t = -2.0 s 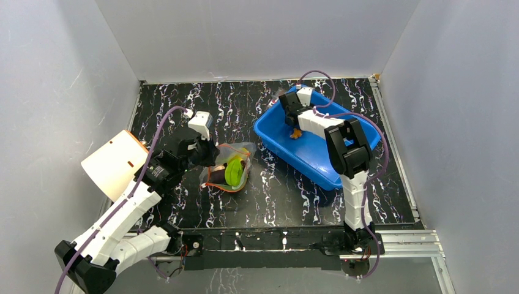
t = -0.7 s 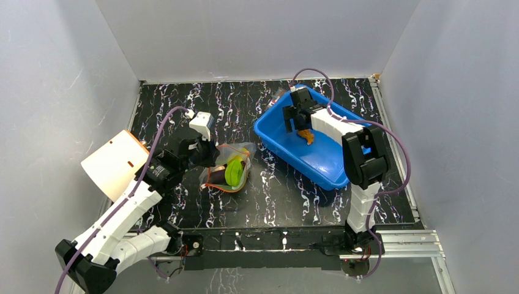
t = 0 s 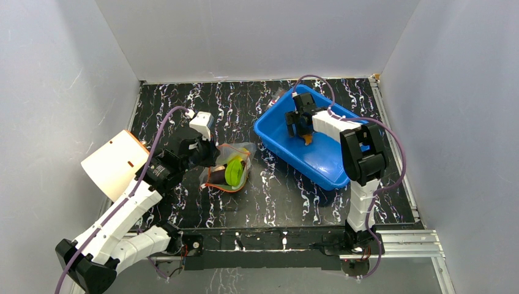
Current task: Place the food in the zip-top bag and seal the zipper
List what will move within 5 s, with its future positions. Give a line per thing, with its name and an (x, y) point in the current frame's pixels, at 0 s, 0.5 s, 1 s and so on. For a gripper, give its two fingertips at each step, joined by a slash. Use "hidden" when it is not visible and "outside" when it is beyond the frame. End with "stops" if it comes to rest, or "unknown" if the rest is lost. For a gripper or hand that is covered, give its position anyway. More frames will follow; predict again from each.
orange food piece: (306, 137) (306, 138) (308, 139) (312, 130) (308, 120) (268, 130) (241, 155) (238, 167) (238, 175) (225, 180) (219, 183)
clear zip-top bag with orange zipper: (228, 167) (228, 167) (228, 167) (229, 166) (231, 163) (232, 162) (231, 162) (229, 162) (231, 164) (221, 167) (210, 171)
green star fruit: (234, 171) (234, 171) (234, 171) (234, 171) (237, 168) (237, 168) (239, 168) (236, 163) (236, 164) (227, 167) (213, 171)
dark purple eggplant: (220, 175) (220, 175) (220, 175) (221, 174) (226, 171) (227, 169) (228, 169) (225, 169) (225, 170) (217, 168) (208, 174)
pale garlic bulb: (218, 168) (218, 168) (218, 168) (219, 167) (221, 165) (221, 164) hidden hidden hidden (210, 176) (200, 188)
robot's left gripper: (219, 151)/(219, 151) (219, 151)/(219, 151) (219, 151)/(219, 151) (221, 150)/(221, 150) (226, 146)/(226, 146) (229, 142)/(229, 142) (232, 143)/(232, 143) (231, 142)/(231, 142) (224, 146)/(224, 146) (209, 147)/(209, 147) (203, 149)/(203, 149)
robot's right gripper: (293, 135)/(309, 132) (295, 134)/(306, 132) (298, 136)/(307, 134) (302, 125)/(311, 123) (298, 111)/(308, 109) (258, 132)/(265, 128) (233, 158)/(239, 152) (232, 164)/(245, 151) (240, 145)/(250, 136) (237, 136)/(244, 132) (238, 145)/(245, 142)

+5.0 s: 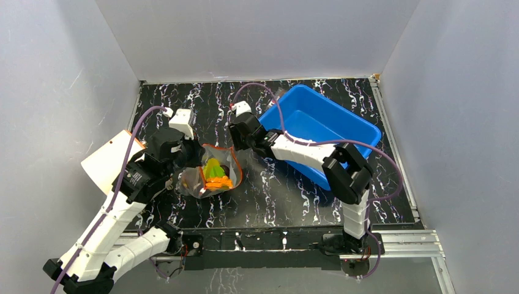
orange food piece: (219, 183) (219, 184) (225, 181) (232, 178) (239, 175) (246, 173) (244, 176) (242, 176) (242, 171) hidden hidden
clear zip-top bag with orange zipper: (210, 171) (212, 171) (217, 170) (223, 169) (228, 167) (232, 166) (237, 164) (238, 164) (240, 161) stops
blue plastic bin: (317, 137) (322, 133) (329, 128) (335, 125) (341, 122) stops
green star fruit: (213, 171) (218, 171) (222, 169) (226, 167) (230, 165) (237, 162) (240, 162) (240, 163) (243, 160) stops
dark purple eggplant: (208, 174) (211, 174) (216, 173) (220, 172) (225, 172) (229, 171) (230, 171) (230, 171) (232, 171) stops
pale garlic bulb: (200, 188) (200, 187) (205, 185) (209, 185) (214, 184) (219, 181) (224, 180) stops
robot's left gripper: (204, 149)/(204, 149) (205, 150)/(205, 150) (209, 149)/(209, 149) (217, 148)/(217, 148) (226, 146)/(226, 146) (233, 144)/(233, 144) (238, 142)/(238, 142) (238, 143)/(238, 143) (230, 138)/(240, 142) (221, 149)/(228, 161) (223, 162)/(228, 175)
robot's right gripper: (235, 142)/(242, 139) (255, 151)/(261, 148) (280, 146)/(287, 143) (303, 146)/(311, 144) (284, 144)/(291, 140) (261, 174)/(264, 161) (243, 192)/(245, 178) (241, 184)/(241, 184) (239, 179)/(239, 179) (238, 173)/(238, 173) (238, 168)/(238, 168)

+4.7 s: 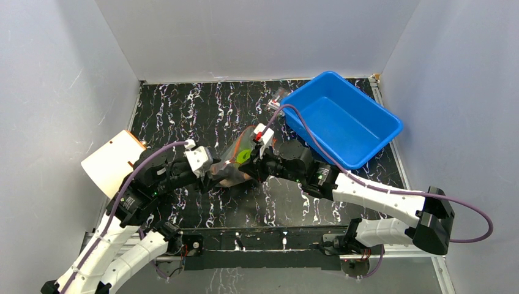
clear zip-top bag with orange zipper: (242, 159) (244, 161) (245, 162) (244, 164) (244, 165) (244, 167) (244, 169) stops
dark purple eggplant: (234, 171) (235, 172) (236, 174) (236, 176) (236, 178) (236, 178) stops
robot's left gripper: (222, 162)/(228, 174) (226, 164)/(230, 173) (229, 168)/(229, 168) (230, 171)/(230, 171) (232, 173)/(232, 173) (233, 175)/(233, 175) (232, 175)/(232, 175) (230, 176)/(230, 176) (230, 173)/(231, 177) (233, 170)/(235, 176) (235, 172)/(235, 172)
robot's right gripper: (238, 169)/(238, 169) (239, 168)/(239, 168) (239, 170)/(239, 170) (243, 178)/(244, 170) (235, 179)/(235, 167) (230, 181)/(230, 172) (230, 177)/(229, 175) (235, 175)/(235, 174) (240, 173)/(240, 171) (238, 174)/(237, 173) (237, 177)/(237, 170)

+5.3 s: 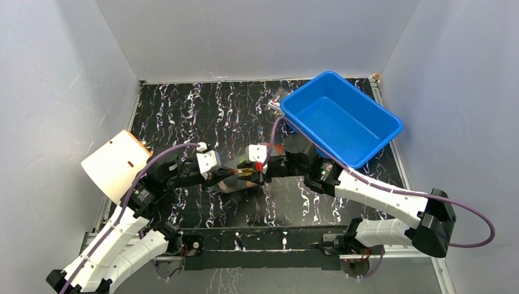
orange food piece: (250, 180) (251, 181) (251, 181) (254, 184) (257, 188) (261, 188) (263, 188) (267, 190) (274, 197) (268, 183) (261, 169)
clear zip-top bag with orange zipper: (245, 172) (245, 172) (243, 173) (240, 177) (242, 181) (247, 184) (248, 184) (251, 186) (255, 194) (250, 181) (248, 164)
green star fruit: (247, 165) (247, 166) (247, 167) (247, 172) (252, 176) (256, 180) (258, 181) (262, 183) (270, 188) stops
dark purple eggplant: (234, 181) (233, 181) (232, 182) (231, 184) (234, 187) (238, 188) (239, 188) (243, 190) (249, 198) (248, 192) (252, 176)
pale garlic bulb: (225, 188) (225, 188) (222, 188) (221, 189) (225, 193) (229, 196) (230, 195) (234, 198) (241, 205) (243, 202) (243, 186)
robot's left gripper: (235, 172)/(235, 172) (234, 173)/(234, 173) (229, 173)/(229, 173) (224, 170)/(224, 170) (218, 168)/(218, 168) (217, 169)/(217, 169) (216, 168)/(216, 168) (217, 168)/(217, 168) (207, 159)/(215, 174) (202, 150)/(219, 174) (200, 148)/(219, 168)
robot's right gripper: (237, 178)/(236, 171) (235, 174)/(235, 173) (239, 172)/(239, 171) (252, 167)/(252, 166) (263, 164)/(263, 163) (279, 164)/(279, 163) (293, 163)/(293, 162) (297, 166)/(297, 165) (281, 174)/(281, 173) (267, 141)/(268, 141) (264, 125)/(266, 123)

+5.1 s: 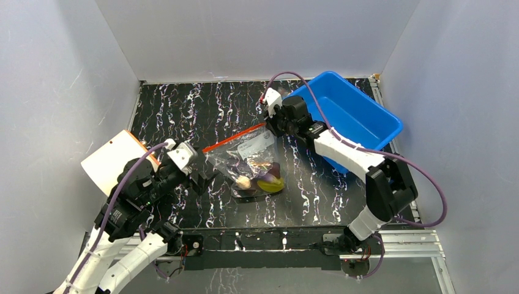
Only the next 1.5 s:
dark purple eggplant: (253, 173) (252, 167) (251, 162) (251, 162)
pale garlic bulb: (243, 182) (239, 170) (235, 162) (235, 162)
robot's left gripper: (200, 148)/(219, 170) (197, 145)/(219, 157) (192, 142)/(216, 149) (189, 134)/(214, 139)
robot's right gripper: (266, 125)/(266, 125) (258, 126)/(276, 112) (278, 127)/(299, 120) (297, 133)/(319, 131)

